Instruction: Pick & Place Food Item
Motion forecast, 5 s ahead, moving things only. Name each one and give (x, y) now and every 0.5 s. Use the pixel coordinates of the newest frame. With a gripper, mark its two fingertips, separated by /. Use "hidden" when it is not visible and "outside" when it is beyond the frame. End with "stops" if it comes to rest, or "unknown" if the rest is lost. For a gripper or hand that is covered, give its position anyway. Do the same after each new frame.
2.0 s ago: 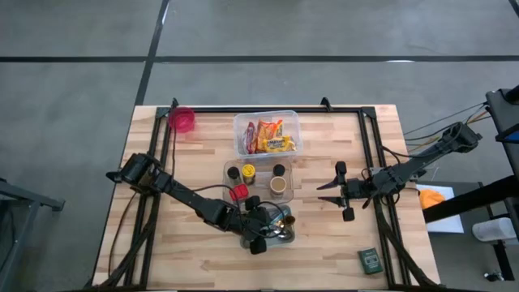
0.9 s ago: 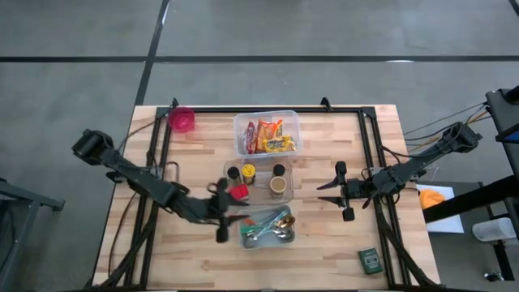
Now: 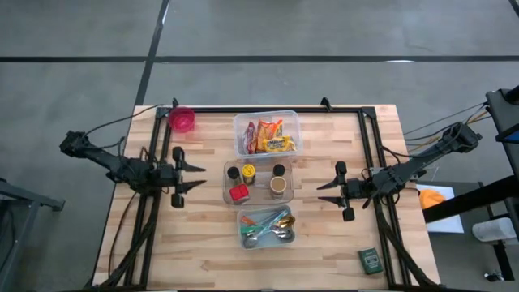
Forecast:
robot's right gripper: (317, 197)/(317, 190) (317, 197)/(317, 190) (317, 197)/(317, 190) (317, 197)/(317, 190) (317, 197)/(317, 190) (319, 193)/(317, 187) (319, 183)/(318, 180) (319, 183)/(317, 180) (314, 190)/(314, 185) (322, 214)/(324, 208) (336, 244)/(341, 238)

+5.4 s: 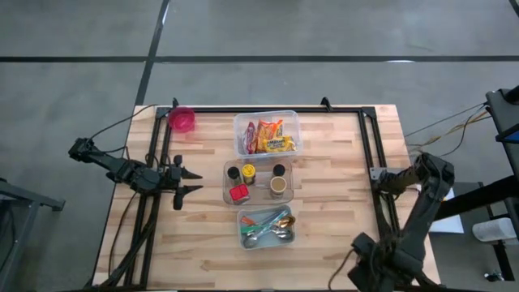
robot's right gripper: (365, 265)/(370, 260) (374, 267)/(378, 261) (367, 261)/(371, 255) (347, 239)/(351, 234) (324, 210)/(328, 206) (323, 214)/(328, 209) (324, 212)/(330, 210) (320, 215)/(334, 210) (316, 214)/(336, 207) stops

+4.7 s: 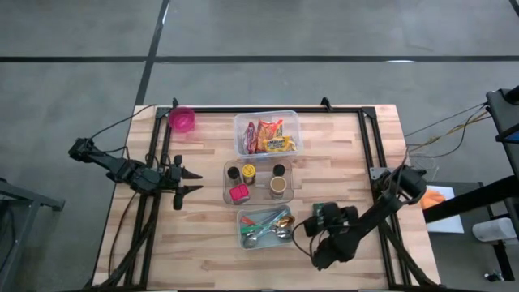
green spice tin: (322, 214) (322, 214) (322, 214) (322, 214) (322, 214) (322, 210) (316, 201) (293, 192) (270, 182) (259, 179) (257, 179)
robot's right gripper: (314, 211)/(333, 206) (312, 214)/(331, 209) (313, 217)/(332, 213) (314, 217)/(331, 214) (315, 217)/(329, 214) (317, 216)/(331, 213) (310, 207)/(324, 200) (285, 200)/(299, 189) (258, 188)/(271, 177) (253, 188)/(265, 178) (252, 187)/(265, 177)

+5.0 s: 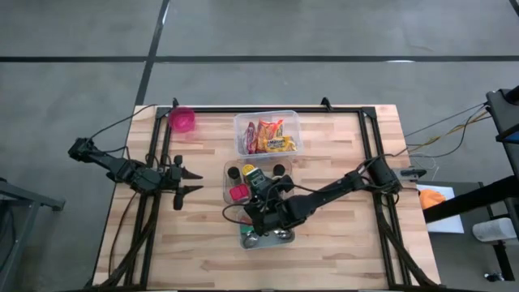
robot's right gripper: (252, 187)/(265, 177) (252, 188)/(264, 179) (251, 189)/(264, 179) (251, 189)/(265, 178) (248, 192)/(262, 180) (259, 211)/(269, 200) (274, 231)/(277, 226) (280, 236)/(280, 235) (269, 234)/(269, 234) (252, 246)/(252, 246) (294, 198)/(294, 198)

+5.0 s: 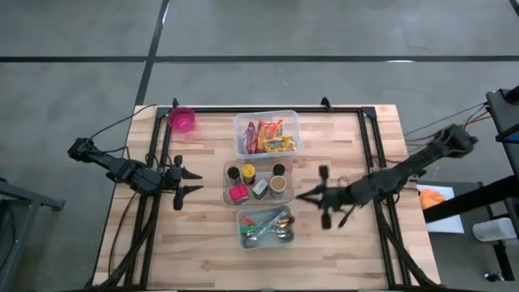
robot's right gripper: (294, 198)/(294, 198) (324, 180)/(324, 180) (331, 176)/(331, 176) stops

